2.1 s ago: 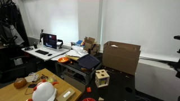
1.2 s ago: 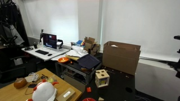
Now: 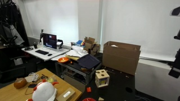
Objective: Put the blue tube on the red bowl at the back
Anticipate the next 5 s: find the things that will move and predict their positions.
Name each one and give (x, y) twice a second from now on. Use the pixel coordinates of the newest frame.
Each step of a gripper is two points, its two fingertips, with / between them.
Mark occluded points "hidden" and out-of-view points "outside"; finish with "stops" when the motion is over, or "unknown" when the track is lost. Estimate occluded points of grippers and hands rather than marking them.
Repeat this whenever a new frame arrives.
gripper: (176, 65)/(172, 75) (152, 72)/(151, 87) (134, 80)/(135, 97) (126, 91)/outside (123, 99)/outside outside outside outside outside outside outside

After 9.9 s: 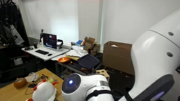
gripper: outside outside (72, 91)/(70, 96) (74, 87)/(72, 91) (79, 85)/(77, 89) (82, 91)/(81, 96) (86, 100)/outside outside outside outside (80, 100)/outside

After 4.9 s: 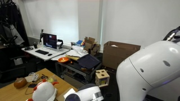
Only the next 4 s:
gripper: (80, 100)/outside (79, 96)/outside (82, 94)/outside (89, 84)/(85, 96) (99, 76)/(94, 86) (109, 64)/(103, 70) (122, 56)/(116, 60) (141, 47)/(138, 50) (154, 46)/(155, 48)

